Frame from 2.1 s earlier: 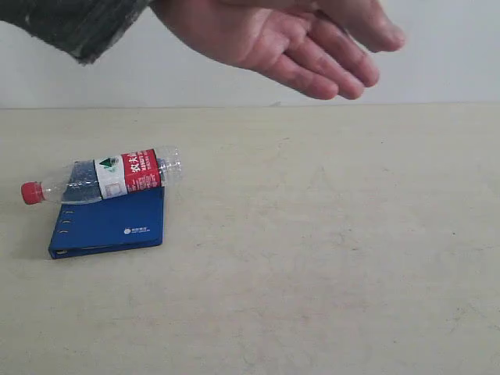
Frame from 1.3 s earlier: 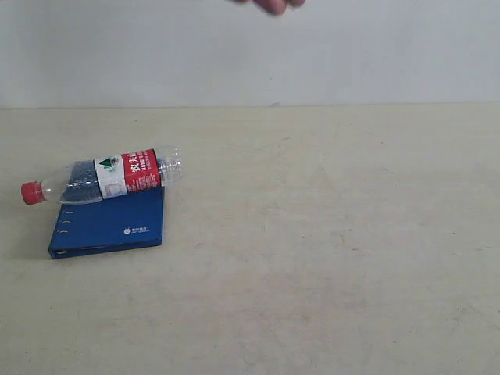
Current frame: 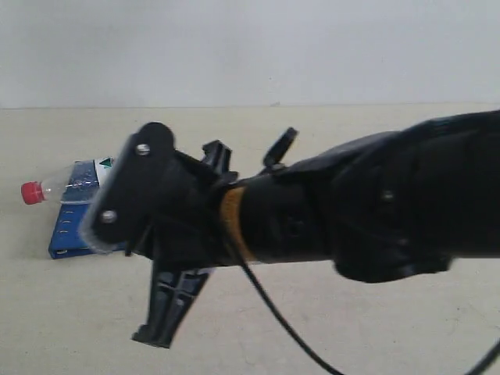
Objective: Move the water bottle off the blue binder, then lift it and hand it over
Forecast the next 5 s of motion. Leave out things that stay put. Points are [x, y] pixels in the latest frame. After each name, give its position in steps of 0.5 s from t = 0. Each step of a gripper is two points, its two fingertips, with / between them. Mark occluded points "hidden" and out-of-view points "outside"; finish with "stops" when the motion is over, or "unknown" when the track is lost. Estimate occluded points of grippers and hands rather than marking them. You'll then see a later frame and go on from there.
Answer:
clear water bottle with red cap: [105, 177] [105, 177] hidden [109, 164] [116, 137] [121, 119] [123, 112] stops
robot's right gripper: [128, 247]/[129, 243] [27, 267]/[45, 212] [4, 223]/[12, 175] [48, 205]/[54, 165] [112, 158]/[114, 155] [95, 103]/[96, 103] outside outside outside outside outside

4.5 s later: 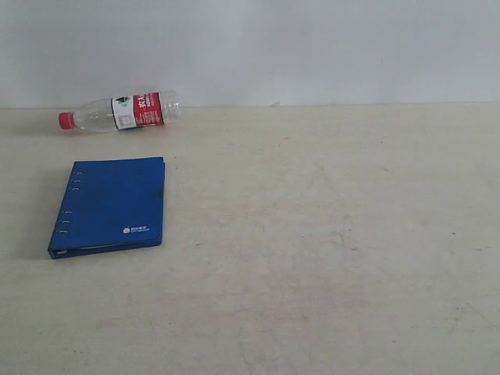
clear water bottle with red cap: [123, 112] [123, 112] [123, 112] [139, 110] [160, 107] [177, 127] [181, 134] [181, 133] [161, 106] [165, 105] [191, 99]
robot's left gripper: outside outside [36, 121]/[69, 102] [58, 118]/[84, 97] [118, 123]/[133, 122] [140, 106]/[152, 114] [115, 122]/[128, 154] [123, 146]/[129, 161] [110, 95]/[119, 111] [161, 67]/[167, 86] [182, 61]/[190, 80]

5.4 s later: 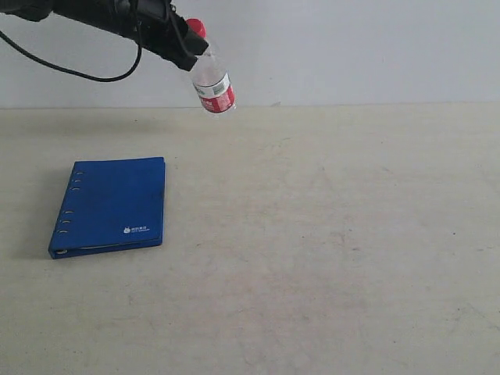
clear water bottle with red cap: [210, 73] [225, 100] [224, 92] [227, 72] [226, 68] [223, 69] stops
robot's left gripper: [192, 33]/[205, 48] [205, 62]/[217, 75] [202, 56]/[216, 69] [194, 28]/[215, 46] outside/[207, 14] outside outside outside/[21, 108] [29, 180]/[59, 182] [46, 195]/[82, 182] [59, 210]/[97, 196]
robot's right gripper: outside outside outside outside outside outside outside [182, 211]/[213, 207] [159, 200]/[201, 203] [136, 182]/[172, 194] [145, 199]/[179, 210]

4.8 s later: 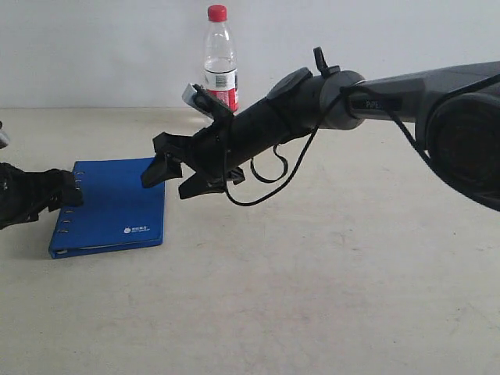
blue ring binder: [112, 206] [123, 204] [128, 197] [133, 182] [138, 173] [143, 171] [164, 192] [180, 215] [172, 222] [167, 200] [182, 153]
robot's left gripper: [38, 213]/[80, 198] [80, 205]/[114, 189] [66, 197]/[102, 186] [88, 188]/[116, 182] [67, 157]/[79, 147] [67, 156]/[77, 143] [76, 158]/[86, 146] [90, 158]/[100, 146] [90, 158]/[100, 146] [76, 157]/[86, 144] [91, 172]/[99, 155]
robot's right gripper: [142, 184]/[178, 194] [131, 207]/[157, 222] [139, 219]/[140, 220] [147, 211]/[148, 211] [164, 200]/[164, 199] [170, 175]/[171, 174] [202, 183]/[203, 182] [204, 185]/[219, 172] [184, 240]/[201, 228] [179, 217]/[181, 216] [215, 146]/[216, 147]

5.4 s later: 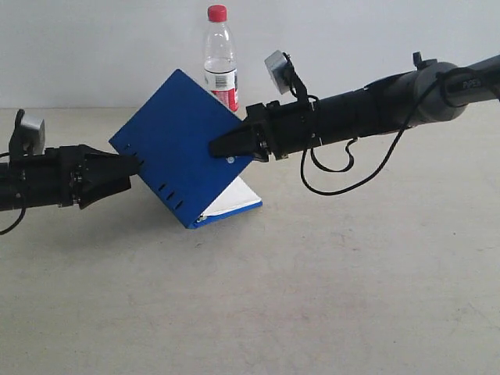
blue ring binder: [184, 152] [184, 152] [178, 159] [180, 162] [180, 168] [181, 168] [177, 167] [190, 173] [204, 179] [212, 181] [212, 178]
robot's left gripper: [132, 181]/[140, 165] [135, 161]/[146, 148] [141, 146]/[148, 139] [146, 142]/[151, 139] [140, 155]/[144, 154] [141, 150]/[145, 149] [139, 150]/[143, 150] [137, 159]/[140, 160] [154, 151]/[156, 158] [166, 179]/[170, 186] [155, 164]/[160, 170]
robot's right gripper: [211, 150]/[211, 150] [195, 158]/[195, 158] [188, 198]/[189, 198] [194, 214]/[224, 208] [274, 177]/[289, 174] [244, 146]/[244, 146] [224, 145]/[224, 145] [278, 141]/[281, 140] [271, 148]/[287, 121] [227, 162]/[229, 112] [171, 140]/[180, 78]

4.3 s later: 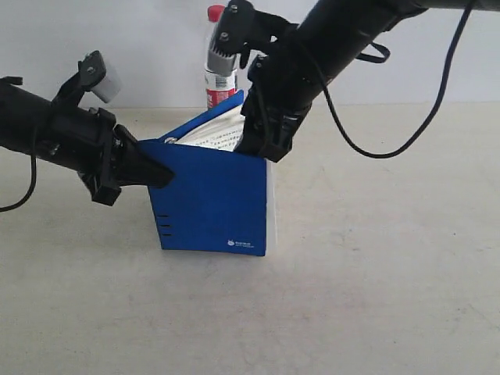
blue ring binder: [212, 182] [212, 179] [212, 177] [214, 172] [197, 158] [138, 129] [142, 155] [134, 194] [110, 208] [105, 206] [113, 197]
robot's left gripper: [168, 177]/[171, 184] [157, 166]/[162, 172] [162, 170]/[166, 177] [169, 182]/[172, 189] [163, 173]/[168, 178] [100, 133]/[105, 137] [117, 141]/[120, 145] [118, 156]/[120, 160] [116, 162]/[118, 167] [113, 158]/[115, 163] [110, 151]/[112, 156]
robot's right gripper: [235, 162]/[243, 119] [183, 146]/[188, 87] [170, 173]/[167, 113] [180, 174]/[176, 120] [192, 151]/[190, 122] [214, 113]/[213, 99] [206, 149]/[206, 78] [130, 182]/[118, 93] [129, 195]/[120, 117] [189, 153]/[202, 90] [248, 200]/[264, 137]

